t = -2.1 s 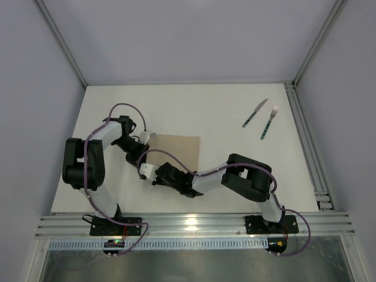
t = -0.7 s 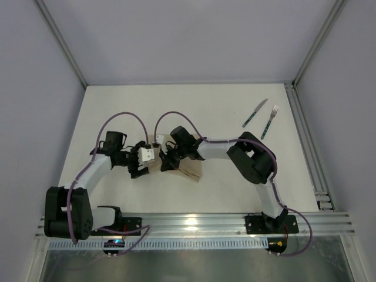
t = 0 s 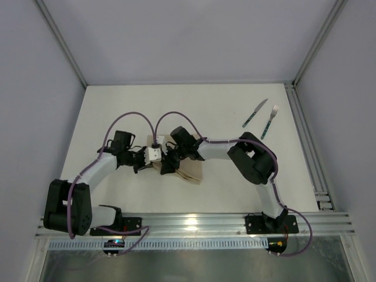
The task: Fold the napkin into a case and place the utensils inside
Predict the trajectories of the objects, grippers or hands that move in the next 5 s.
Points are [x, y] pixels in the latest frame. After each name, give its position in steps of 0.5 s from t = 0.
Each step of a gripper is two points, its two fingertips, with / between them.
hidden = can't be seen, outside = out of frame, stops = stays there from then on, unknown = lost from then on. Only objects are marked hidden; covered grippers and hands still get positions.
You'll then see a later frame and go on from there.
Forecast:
robot's left gripper: [153, 166]/[153, 166] [154, 165]/[154, 165] [153, 166]/[153, 166] [151, 173]/[151, 173] [148, 162]/[148, 162] [147, 160]/[147, 160] [149, 158]/[149, 158] [153, 153]/[153, 153] [155, 152]/[155, 152] [157, 153]/[157, 153] [157, 151]/[158, 152]
robot's right gripper: [162, 173]/[163, 170] [175, 180]/[179, 170] [185, 177]/[188, 170] [187, 184]/[187, 184] [186, 174]/[187, 173] [197, 160]/[203, 157] [183, 148]/[183, 148] [183, 152]/[183, 152] [183, 152]/[184, 152] [175, 156]/[179, 153] [179, 158]/[183, 156]

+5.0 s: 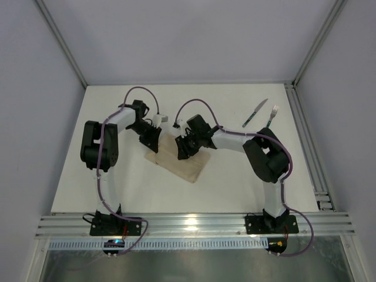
robot's left gripper: [157, 151]/[158, 152] [156, 147]/[160, 148] [159, 144]/[159, 144] [160, 145]/[160, 145] [163, 144]/[163, 144] [164, 144]/[164, 144] [163, 144]/[164, 144] [159, 136]/[163, 137] [154, 145]/[156, 146] [159, 147]/[159, 147] [161, 146]/[161, 146]
robot's right gripper: [179, 159]/[183, 156] [181, 157]/[181, 157] [181, 157]/[182, 157] [182, 142]/[185, 140] [180, 147]/[181, 146] [175, 149]/[178, 148] stops

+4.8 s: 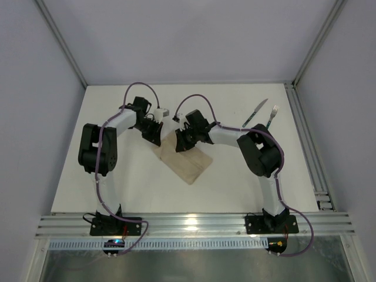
beige cloth napkin: [182, 157] [183, 157] [183, 157] [182, 156] [182, 151] [183, 147] stops
robot's right gripper: [177, 151]/[177, 151] [178, 148]/[180, 146] [183, 168]/[183, 168] [191, 170]/[191, 170] [193, 163]/[193, 163] [193, 160]/[193, 160] [190, 162]/[190, 162] [197, 172]/[198, 172] [197, 133]/[205, 129] [188, 130]/[195, 128] [185, 134]/[191, 133]

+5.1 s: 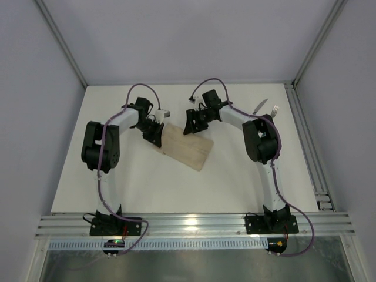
beige cloth napkin: [183, 146] [183, 146] [183, 149] [182, 155] [181, 159] stops
robot's left gripper: [161, 146]/[161, 147] [161, 147]/[161, 147] [162, 147]/[162, 147] [163, 147]/[163, 147] [165, 148]/[165, 148] [165, 148]/[165, 148] [158, 142]/[164, 143] [166, 134]/[173, 137] [169, 137]/[170, 137] [166, 145]/[166, 145] [167, 146]/[167, 146]
robot's right gripper: [184, 135]/[191, 134] [184, 138]/[186, 138] [184, 142]/[184, 142] [182, 147]/[182, 147] [178, 152]/[178, 152] [178, 157]/[178, 156] [178, 156]/[178, 156] [177, 156]/[177, 155] [177, 155]/[177, 155] [177, 156]/[180, 152] [184, 150]/[191, 143]

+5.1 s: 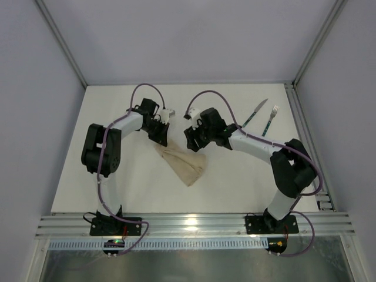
robot's right gripper: [187, 147]/[195, 141] [189, 161]/[194, 157] [195, 162]/[195, 162] [200, 146]/[200, 146] [198, 159]/[199, 157] [198, 163]/[203, 157] [192, 142]/[192, 142] [195, 162]/[195, 162] [193, 147]/[197, 144] [162, 148]/[166, 143] [159, 152]/[163, 147]

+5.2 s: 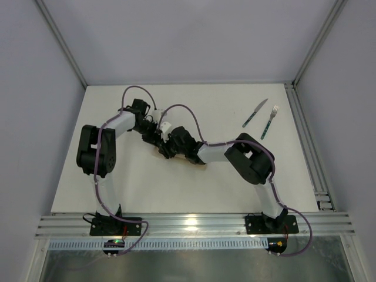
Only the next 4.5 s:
robot's left gripper: [162, 147]/[162, 147] [159, 142]/[163, 144] [157, 135]/[160, 136] [164, 142]/[168, 145] [163, 145]/[167, 148] [165, 146]/[165, 146] [163, 145]/[163, 145] [163, 143]/[163, 143] [166, 140]/[166, 140] [166, 140]/[166, 140]
robot's right gripper: [159, 151]/[163, 147] [163, 147]/[163, 147] [167, 143]/[167, 143] [168, 142]/[168, 142] [168, 142]/[168, 142] [169, 143]/[169, 143] [167, 146]/[167, 146] stops

